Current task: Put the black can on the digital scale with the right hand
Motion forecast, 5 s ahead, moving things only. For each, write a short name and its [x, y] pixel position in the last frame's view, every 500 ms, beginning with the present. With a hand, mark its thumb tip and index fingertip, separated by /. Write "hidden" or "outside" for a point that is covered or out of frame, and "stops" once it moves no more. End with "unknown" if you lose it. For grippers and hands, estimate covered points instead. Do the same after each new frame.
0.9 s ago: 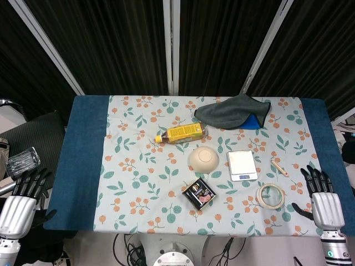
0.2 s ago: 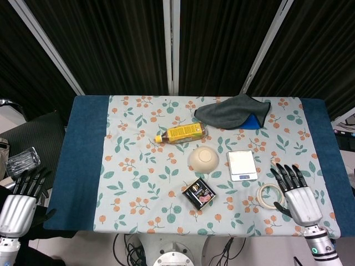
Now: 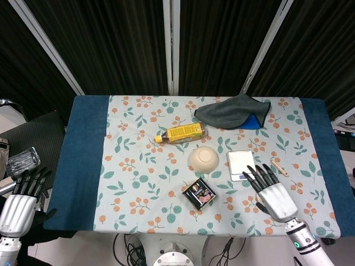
black luncheon meat can: [199, 193] [199, 193] [199, 193] [197, 192] [211, 177] [243, 161] [243, 159] [243, 160] [242, 154] stops
left robot hand: [57, 209]/[51, 171] [52, 211]/[44, 173] [48, 212]/[40, 173] [47, 212]/[39, 173] [48, 211]/[40, 173] [51, 211]/[44, 173] [49, 212]/[42, 174] [49, 211]/[42, 172] [50, 211]/[43, 172] [49, 211]/[42, 172] [49, 208]/[42, 170]
right robot hand: [256, 203]/[243, 172] [210, 196]/[199, 178] [187, 196]/[179, 184] [187, 197]/[180, 187] [205, 186]/[195, 171] [241, 172]/[232, 145] [240, 170]/[234, 144] [240, 170]/[233, 145] [243, 170]/[231, 140] [249, 171]/[237, 140] [292, 186]/[292, 153]

